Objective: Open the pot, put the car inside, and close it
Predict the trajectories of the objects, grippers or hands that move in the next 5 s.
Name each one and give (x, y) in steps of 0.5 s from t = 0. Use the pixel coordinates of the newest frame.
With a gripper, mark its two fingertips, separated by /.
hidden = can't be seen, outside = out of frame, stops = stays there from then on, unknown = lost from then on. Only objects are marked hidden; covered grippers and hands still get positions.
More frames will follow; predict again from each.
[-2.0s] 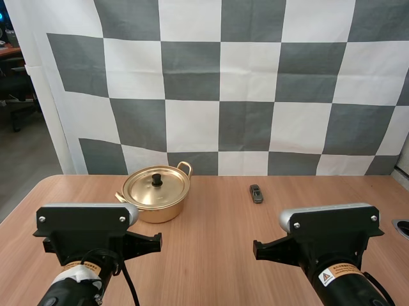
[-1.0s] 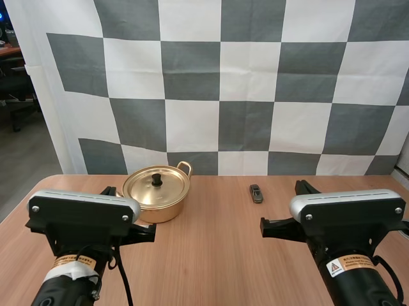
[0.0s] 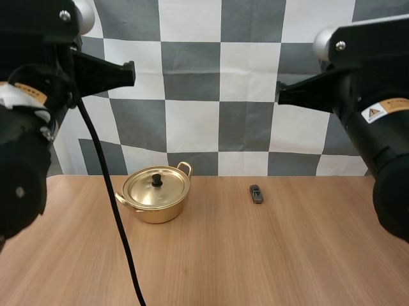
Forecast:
robot's left gripper: (75, 36)/(75, 36) (108, 36)/(108, 36) (138, 99)/(138, 99) (143, 135)/(144, 136) (129, 138)/(153, 153) (124, 125)/(151, 141) (133, 153)/(157, 164) (147, 170)/(169, 178) (152, 171)/(173, 178) (151, 177)/(172, 184) (151, 177)/(172, 184)
robot's right gripper: (325, 53)/(325, 53) (292, 54)/(292, 54) (286, 64)/(286, 64) (284, 103)/(284, 103) (277, 102)/(277, 102) stops

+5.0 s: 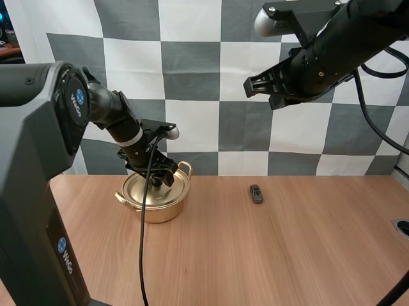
gold lid with black knob: (156, 187) (156, 185) (155, 184) (156, 138) (151, 94) (140, 68) (128, 43) stops
robot's left gripper: (151, 177)/(172, 184) (156, 177)/(165, 179) (156, 176)/(164, 178) (159, 143)/(168, 145) (148, 63)/(160, 67) outside (121, 20)/(139, 27) stops
robot's right gripper: (274, 102)/(274, 102) (270, 101)/(270, 101) (270, 101)/(270, 101) (271, 102)/(271, 102) (294, 84)/(294, 84) (275, 125)/(275, 125) (270, 140)/(272, 140) (255, 145)/(282, 139) (239, 166)/(264, 162) (240, 186)/(264, 182) (252, 184)/(276, 181)

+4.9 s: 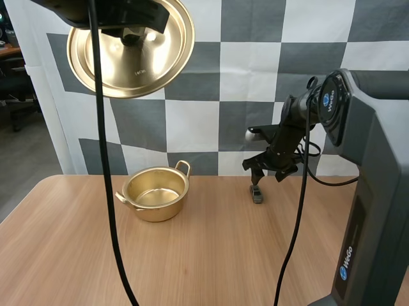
gold lid with black knob: (130, 43) (130, 43) (130, 43) (130, 43) (130, 43) (127, 43) (111, 34) (88, 22) (79, 25) (78, 24) (76, 23)
dark grey toy car: (256, 194) (256, 194) (256, 194) (256, 194) (257, 194) (253, 179) (239, 144) (203, 133) (161, 152) (152, 169) (151, 185)
robot's left gripper: (124, 21)/(142, 28) (124, 21)/(142, 28) (124, 21)/(142, 28) (124, 21)/(142, 28) (124, 21)/(142, 28) (124, 21)/(142, 28) (108, 9)/(128, 17) outside/(99, 7) outside/(96, 7) outside/(93, 6) outside/(92, 6)
robot's right gripper: (253, 182)/(276, 179) (250, 185)/(274, 182) (248, 191)/(270, 188) (245, 194)/(268, 192) (250, 192)/(260, 191) (249, 188)/(259, 188) (233, 130)/(242, 130) (196, 127)/(206, 125) (150, 151)/(160, 148) (141, 162)/(151, 161) (143, 182)/(152, 181)

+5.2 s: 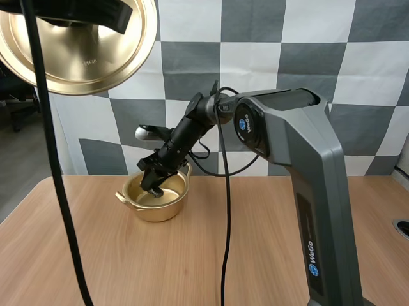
gold lid with black knob: (75, 22) (70, 19) (68, 18) (67, 17) (68, 17) (68, 17) (68, 17) (67, 25) (77, 46) (123, 115) (138, 142)
dark grey toy car: (152, 189) (146, 193) (147, 194) (150, 197) stops
robot's left gripper: outside/(91, 5) outside/(84, 2) outside outside outside outside outside outside outside/(78, 6) (124, 95)/(138, 101) (136, 126)/(147, 129)
robot's right gripper: (143, 187)/(152, 186) (132, 192)/(141, 189) (137, 189)/(146, 186) (143, 199)/(151, 195) (143, 197)/(151, 193) (136, 195)/(155, 187) (133, 181)/(153, 174) (137, 174)/(156, 165) (140, 135)/(162, 128) (231, 19)/(263, 18) outside

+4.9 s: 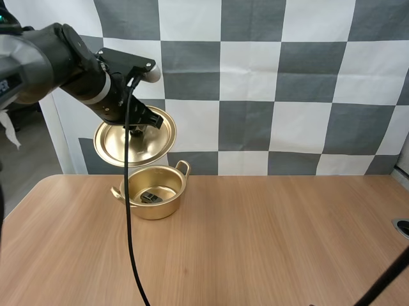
gold lid with black knob: (135, 136) (148, 163) (148, 177) (151, 180) (152, 182) stops
robot's left gripper: (135, 124)/(145, 128) (147, 152)/(156, 154) (148, 166)/(157, 168) (151, 170)/(159, 172) (153, 171)/(161, 173) (154, 176)/(162, 178) (147, 174)/(169, 179) (155, 156)/(177, 159) (145, 145)/(164, 148) (148, 120)/(149, 120) (112, 51)/(112, 51)
robot's right gripper: outside outside outside outside outside outside outside outside outside outside (332, 62)/(332, 62)

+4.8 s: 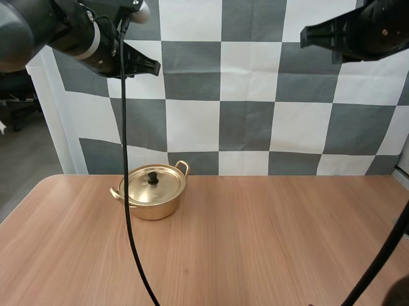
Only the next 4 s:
robot's left gripper: (132, 72)/(132, 72) (92, 38)/(92, 38) (79, 49)/(79, 49) (75, 96)/(75, 96) (121, 213)/(121, 213) (122, 217)/(122, 217) stops
robot's right gripper: (344, 55)/(344, 55) (321, 53)/(321, 53) (299, 81)/(299, 81) (299, 96)/(299, 96) (306, 134)/(306, 134) (298, 171)/(298, 171) (298, 192)/(298, 192) (298, 214)/(298, 214) (295, 218)/(295, 218)

